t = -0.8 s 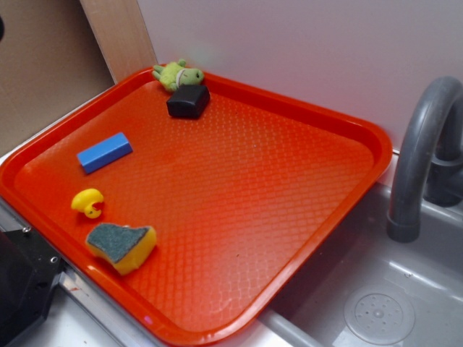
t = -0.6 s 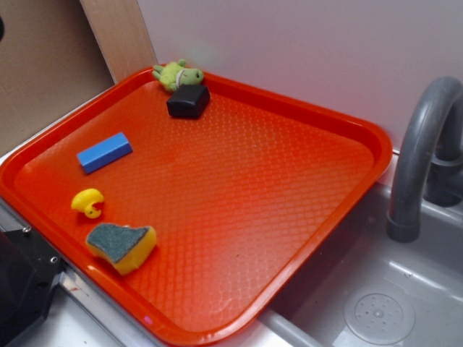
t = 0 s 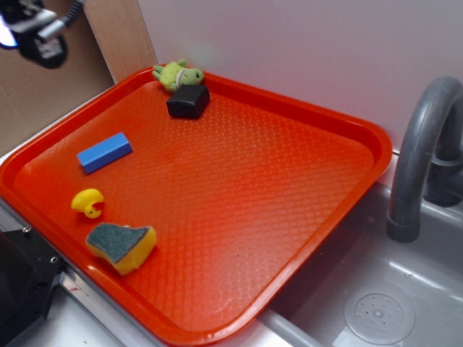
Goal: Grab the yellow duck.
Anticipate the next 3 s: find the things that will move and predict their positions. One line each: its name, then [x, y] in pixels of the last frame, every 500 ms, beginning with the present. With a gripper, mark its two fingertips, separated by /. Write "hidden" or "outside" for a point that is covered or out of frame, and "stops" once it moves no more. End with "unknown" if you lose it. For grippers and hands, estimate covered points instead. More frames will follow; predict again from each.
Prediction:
yellow rubber duck: [88, 202] [88, 202] [88, 200] [88, 200] [92, 144] [89, 70] [67, 20]
robot's right gripper: [23, 49]/[54, 65] [72, 122]/[103, 149] [74, 182]/[102, 217] [80, 198]/[101, 230] [89, 186]/[106, 208] [90, 74]/[113, 85] [67, 22]/[89, 29]

